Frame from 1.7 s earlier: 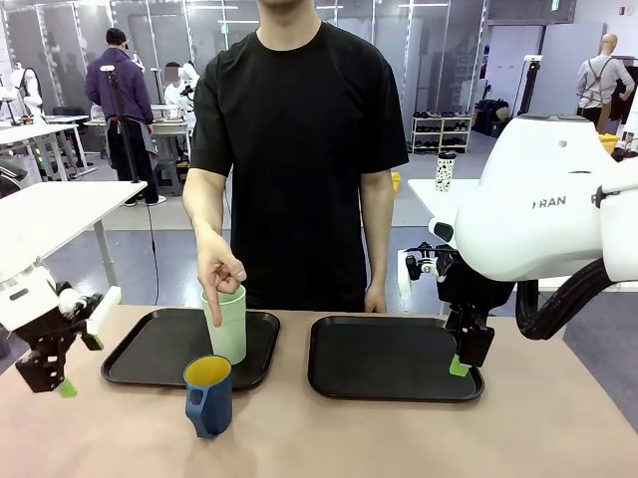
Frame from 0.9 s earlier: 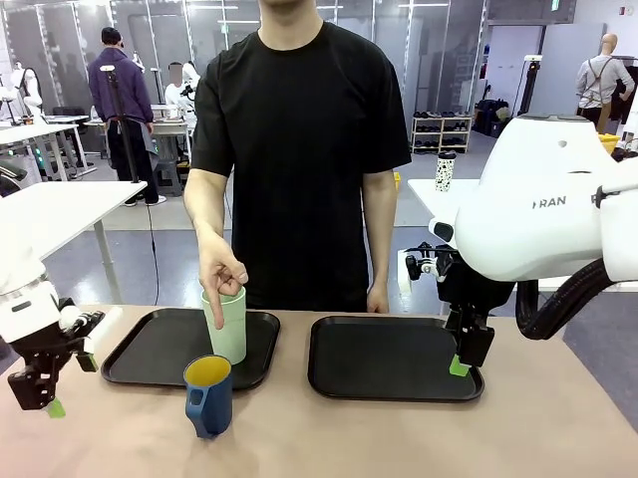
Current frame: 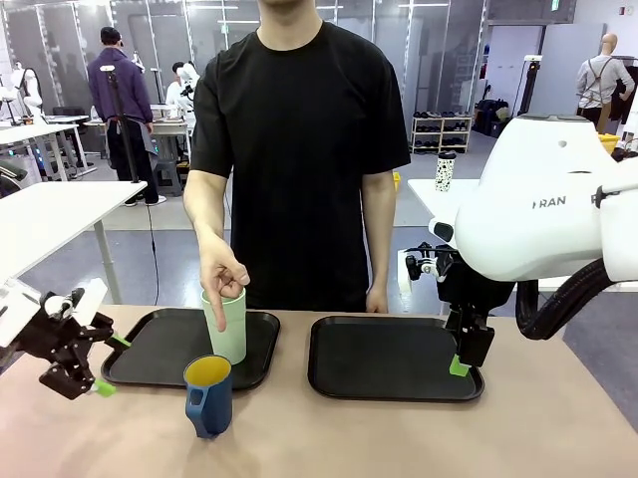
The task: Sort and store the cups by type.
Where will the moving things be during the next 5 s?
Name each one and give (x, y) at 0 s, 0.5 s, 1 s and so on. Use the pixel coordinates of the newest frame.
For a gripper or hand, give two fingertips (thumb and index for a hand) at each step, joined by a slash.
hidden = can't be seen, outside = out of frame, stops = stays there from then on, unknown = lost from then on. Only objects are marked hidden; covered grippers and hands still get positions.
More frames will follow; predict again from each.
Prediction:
robot's left gripper: (110, 392)/(126, 350) (142, 402)/(152, 360) (145, 406)/(159, 364) (151, 410)/(166, 368) (151, 410)/(166, 369) (165, 406)/(179, 368) (177, 406)/(190, 369) (185, 409)/(199, 373) (196, 414)/(212, 378) (202, 418)/(218, 382) (208, 416)/(225, 380)

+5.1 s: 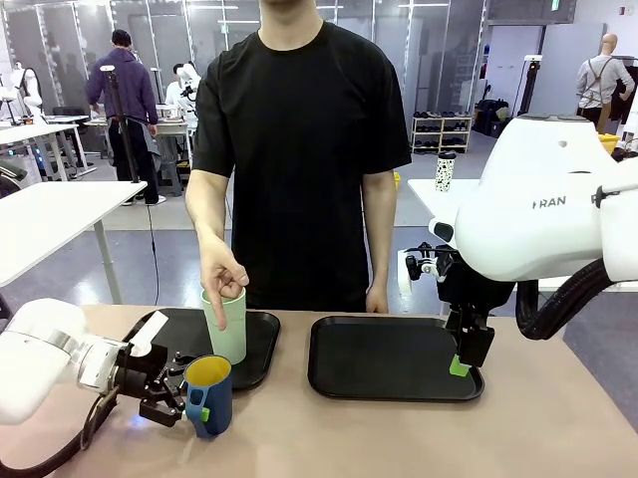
blue mug with yellow interior: (208, 395) (208, 395) (210, 393) (204, 382) (197, 371) (194, 366) (196, 368) (232, 365) (267, 361) (303, 357) (310, 354)
hand on the left: (246, 282)/(222, 329) (244, 281)/(221, 328) (242, 211)/(224, 219) (235, 247)/(222, 258) (228, 283)/(220, 297) (224, 305)/(218, 321) stops
robot's left gripper: (209, 416)/(226, 379) (216, 409)/(231, 378) (227, 400)/(234, 384) (216, 398)/(231, 369) (207, 378)/(221, 350) (206, 377)/(220, 349) (211, 380)/(224, 352) (253, 383)/(258, 353) (308, 371)/(304, 343) (323, 366)/(317, 339) (323, 362)/(317, 336)

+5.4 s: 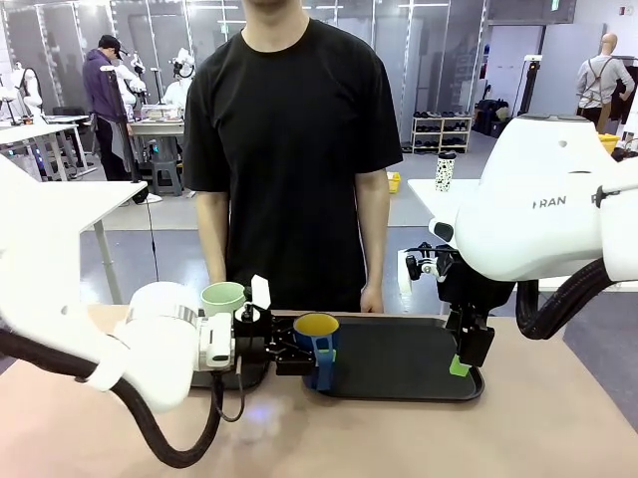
blue mug with yellow interior: (316, 351) (336, 349) (346, 347) (349, 355) stops
robot's left gripper: (336, 355)/(328, 332) (359, 348)/(349, 327) (366, 353)/(355, 331) (368, 360)/(357, 337) (368, 361)/(357, 337) (362, 371)/(350, 340) (359, 367)/(346, 337) (355, 371)/(342, 341) (343, 370)/(330, 341) (324, 375)/(311, 344) (279, 400)/(270, 361)

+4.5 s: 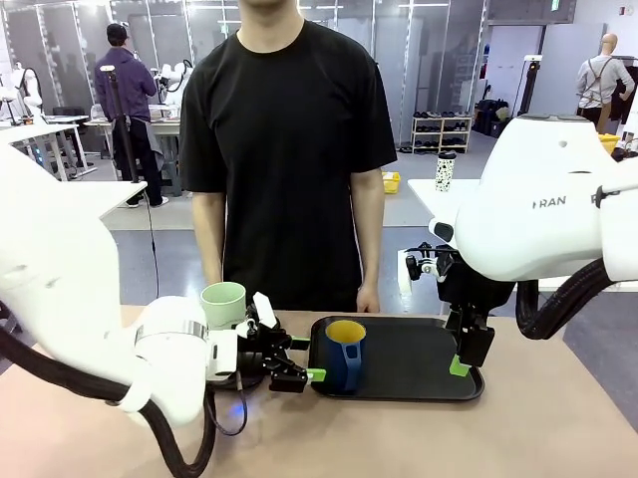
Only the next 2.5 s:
robot's left gripper: (324, 375)/(311, 344) (279, 400)/(270, 361) (225, 416)/(223, 375) (231, 420)/(229, 378) (230, 419)/(228, 377) (196, 409)/(199, 365)

